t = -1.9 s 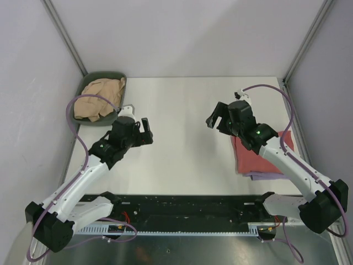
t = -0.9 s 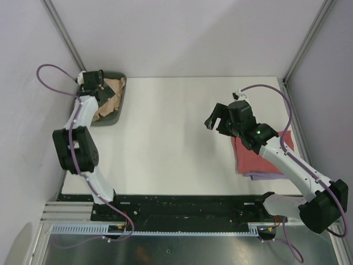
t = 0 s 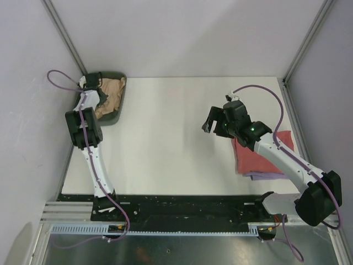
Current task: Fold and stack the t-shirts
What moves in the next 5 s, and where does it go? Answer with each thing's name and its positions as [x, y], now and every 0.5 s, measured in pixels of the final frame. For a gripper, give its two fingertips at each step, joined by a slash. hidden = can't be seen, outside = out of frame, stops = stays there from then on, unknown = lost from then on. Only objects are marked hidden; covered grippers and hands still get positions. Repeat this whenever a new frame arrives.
tan t-shirt: [100, 98] [108, 92] [125, 75] [170, 104] [172, 127] [172, 128] [172, 128] [171, 127] [170, 123] [180, 131] [177, 135]
robot's left gripper: [103, 103]/[103, 103] [107, 82]/[107, 82] [127, 51]/[127, 51] [158, 73]/[158, 73] [150, 106]/[165, 101] [151, 150]/[162, 147] [155, 156]/[165, 154] [160, 159]/[169, 156] [165, 150]/[165, 150] [134, 120]/[134, 120] [137, 106]/[146, 102]
robot's right gripper: [203, 127]/[219, 131] [202, 128]/[217, 131] [206, 124]/[221, 127] [209, 122]/[224, 126] [195, 137]/[211, 137] [194, 138]/[206, 137] [184, 146]/[195, 142] [181, 143]/[191, 139] [195, 135]/[195, 135] [227, 103]/[227, 103] [237, 116]/[237, 116]

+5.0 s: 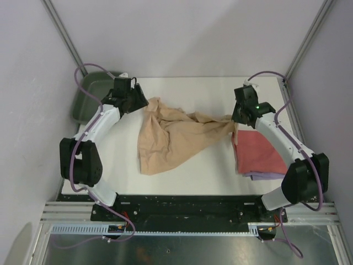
tan t-shirt: [176, 135] [176, 135] [176, 135] [176, 135] [178, 131] [180, 128] [173, 122] [183, 67] [190, 72] [188, 109] [186, 120]
robot's left gripper: [138, 107]/[148, 103] [135, 148]/[141, 145] [138, 165]/[143, 163] [140, 169]/[145, 166] [141, 159]/[141, 159] [110, 110]/[110, 110] [102, 75]/[102, 75] [117, 23]/[117, 23] [104, 50]/[104, 50] [124, 134]/[124, 134] [123, 133]/[123, 133]
robot's right gripper: [237, 119]/[237, 119] [234, 133]/[234, 133] [232, 132]/[232, 132] [231, 132]/[231, 132] [230, 131]/[230, 131] [247, 114]/[247, 114] [254, 92]/[254, 92] [257, 48]/[257, 48] [258, 81]/[258, 81] [229, 147]/[229, 147] [231, 147]/[237, 154]

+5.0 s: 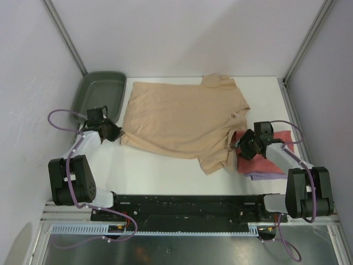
tan t-shirt: [186, 120] [186, 120] [186, 121] [186, 121] [186, 123] [186, 123] [186, 124] [185, 128] [184, 132] [184, 132] [181, 126]
folded red t-shirt: [264, 152] [276, 153] stops
folded lavender t-shirt: [266, 158] [278, 159] stops
robot's left gripper: [123, 133]/[123, 133] [123, 133]/[123, 133] [122, 140]/[122, 140] [119, 143]/[123, 139] [111, 150]/[116, 146] [117, 161]/[120, 157] [118, 159]/[120, 156] [113, 152]/[113, 152] [105, 154]/[105, 154] [104, 150]/[104, 150] [116, 131]/[116, 131]
robot's right gripper: [232, 147]/[239, 154] [247, 147]/[253, 156] [251, 147]/[258, 156] [230, 157]/[239, 163] [241, 162]/[241, 162] [238, 162]/[238, 162] [238, 162]/[238, 162] [235, 166]/[235, 166] [230, 181]/[230, 181] [234, 175]/[234, 175] [229, 141]/[229, 141]

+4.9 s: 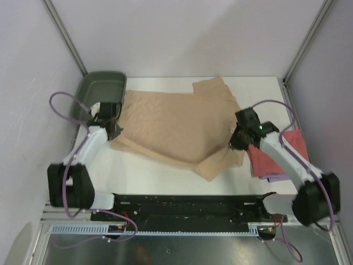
tan t-shirt: [181, 127] [181, 120] [181, 119] [180, 118] [180, 118] [180, 118] [180, 118] [180, 123] [178, 130] stops
robot's left gripper: [114, 135]/[114, 135] [119, 127]/[119, 127] [115, 127]/[115, 127] [112, 129]/[112, 129] [109, 134]/[117, 128] [119, 138]/[119, 138] [116, 143]/[116, 143] [113, 149]/[113, 149] [111, 162]/[111, 161] [125, 140]/[129, 138] [192, 154]/[198, 156]
robot's right gripper: [230, 147]/[230, 147] [228, 127]/[228, 127] [231, 126]/[231, 126] [231, 123]/[231, 123] [228, 121]/[236, 125] [228, 131]/[230, 132] [232, 150]/[233, 151] [235, 157]/[236, 157] [238, 173]/[239, 173] [227, 158]/[231, 160] [235, 152]/[239, 154]

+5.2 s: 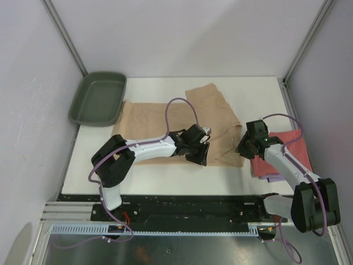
robot's left gripper: [200, 163]/[206, 164] [203, 164]/[209, 166] [206, 162]/[209, 163] [204, 155]/[204, 155] [199, 136]/[199, 136] [192, 132]/[192, 132] [191, 131]/[191, 131] [191, 130]/[191, 130] [190, 131]/[190, 131] [177, 130]/[188, 129] [154, 144]/[161, 141]
robot's right gripper: [236, 151]/[240, 154] [236, 151]/[240, 154] [236, 151]/[240, 154] [235, 151]/[239, 154] [231, 149]/[235, 151] [222, 140]/[226, 142] [215, 140]/[219, 141] [209, 141]/[213, 142] [211, 134]/[215, 135] [213, 123]/[217, 124] [223, 140]/[227, 141]

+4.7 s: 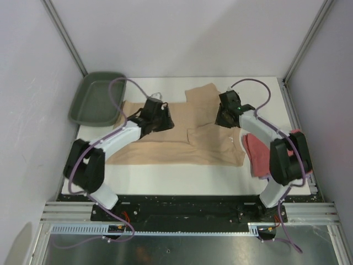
tan t-shirt: [178, 130] [178, 130] [178, 130] [177, 137] [175, 141] [175, 141] [175, 141] [178, 141] [180, 143] stops
robot's left gripper: [165, 127]/[174, 125] [145, 153]/[152, 149] [138, 154]/[143, 150] [135, 161]/[140, 156] [126, 160]/[132, 154] [114, 153]/[119, 148] [114, 151]/[120, 147] [116, 139]/[123, 134] [123, 122]/[130, 118] [123, 112]/[129, 109] [122, 110]/[128, 108]
robot's right gripper: [217, 124]/[221, 125] [227, 150]/[231, 152] [232, 158]/[236, 160] [234, 167]/[237, 170] [232, 163]/[236, 166] [221, 157]/[225, 159] [224, 159]/[228, 161] [230, 161]/[233, 163] [234, 164]/[238, 167] stops

